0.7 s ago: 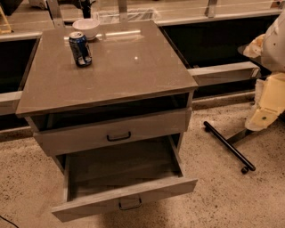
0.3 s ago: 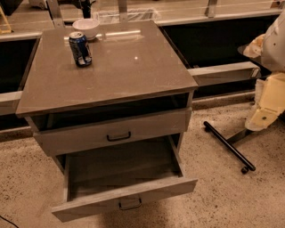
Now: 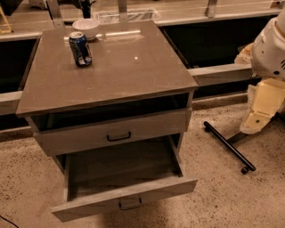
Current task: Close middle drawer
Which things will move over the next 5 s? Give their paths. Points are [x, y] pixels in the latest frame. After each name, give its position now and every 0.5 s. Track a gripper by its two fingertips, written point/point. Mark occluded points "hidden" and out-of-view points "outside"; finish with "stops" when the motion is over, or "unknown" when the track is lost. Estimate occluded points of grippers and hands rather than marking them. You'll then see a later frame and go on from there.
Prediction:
robot gripper: [236, 61]/[243, 131] [213, 104]/[223, 168] [204, 119]/[212, 185] [195, 119]/[198, 183] [185, 135]/[187, 195] [175, 158]/[177, 215] [167, 172]/[168, 222] [159, 181]/[160, 223] [156, 193]/[156, 214] [153, 203]/[154, 206] [149, 205]/[149, 208]

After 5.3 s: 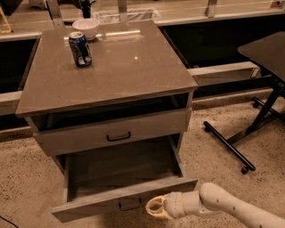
grey wooden drawer with black handle: [122, 175] [122, 175] [122, 168] [121, 161] [120, 159] [120, 159] [120, 159] [120, 157] [118, 150] stops
robot gripper: [146, 206]/[147, 209] [146, 205]/[146, 208] [151, 195]/[148, 218] [153, 186]/[148, 226] [148, 187]/[143, 226] [140, 192]/[139, 208] [138, 189]/[138, 202] [141, 182]/[139, 205] [148, 171]/[142, 212] [148, 169]/[142, 210] [148, 167]/[142, 206]

